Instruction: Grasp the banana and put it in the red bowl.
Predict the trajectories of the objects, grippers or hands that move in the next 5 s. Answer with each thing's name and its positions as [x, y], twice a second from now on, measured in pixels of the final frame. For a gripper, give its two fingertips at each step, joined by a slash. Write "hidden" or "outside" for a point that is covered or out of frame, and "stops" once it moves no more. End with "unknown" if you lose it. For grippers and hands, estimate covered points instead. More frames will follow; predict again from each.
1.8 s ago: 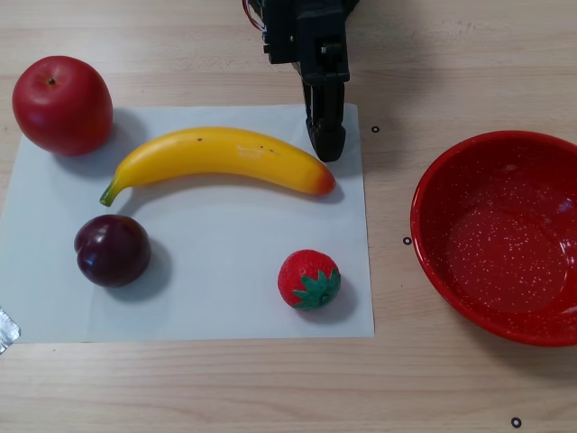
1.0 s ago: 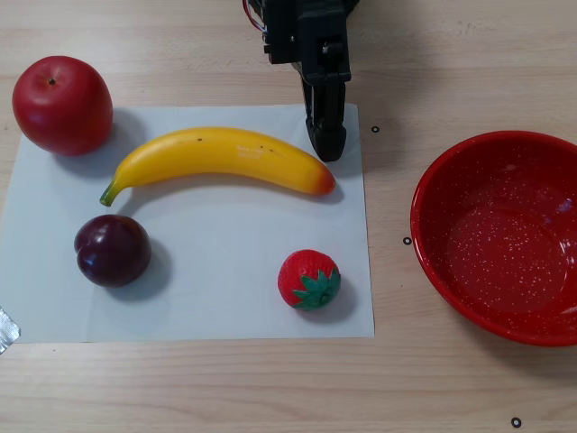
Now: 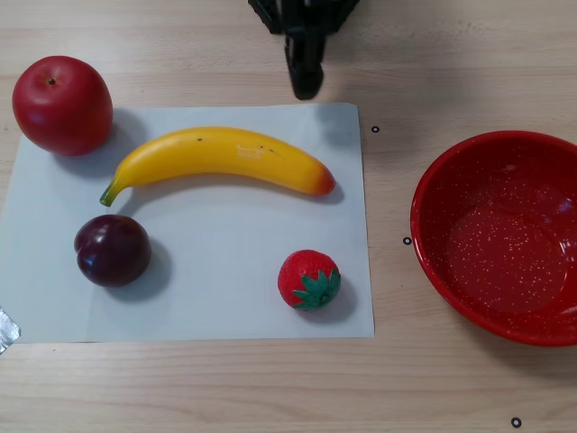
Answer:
yellow banana: [219, 157] [219, 157] [219, 157] [219, 157] [219, 157] [219, 157] [219, 154] [216, 140] [213, 126] [212, 109] [243, 84]
dark purple plum: [113, 251] [113, 251] [113, 251] [113, 251] [113, 251] [113, 251] [117, 256] [140, 279] [162, 303] [191, 320] [234, 309]
black robot gripper: [306, 96]/[305, 92] [267, 71]/[269, 68] [230, 90]/[234, 88] [211, 140]/[216, 95] [219, 182]/[214, 99] [230, 200]/[216, 110] [234, 208]/[218, 122] [232, 191]/[219, 122] [230, 175]/[219, 123] [230, 159]/[221, 121] [259, 151]/[250, 115]

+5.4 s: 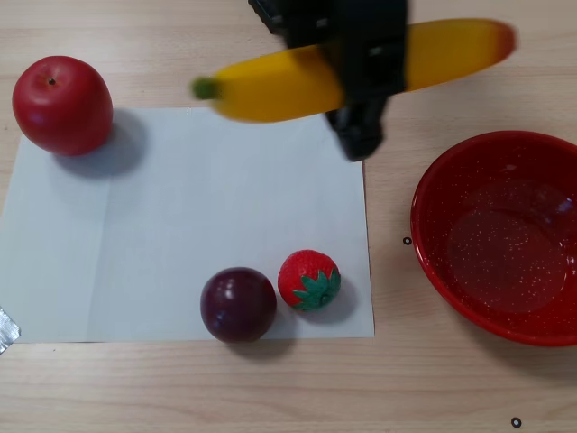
yellow banana: [355, 70] [491, 70] [503, 159] [515, 248] [518, 252] [517, 245] stops
dark purple plum: [238, 305] [235, 319] stops
black robot gripper: [362, 155]/[347, 124] [489, 161]/[456, 137] [519, 185]/[465, 155] [549, 209]/[474, 173] [501, 185]/[456, 163] [410, 138]/[395, 131] [323, 113]/[320, 108] [303, 128]/[302, 124] [312, 141]/[311, 137] [322, 154]/[319, 151] [325, 159]/[322, 156]

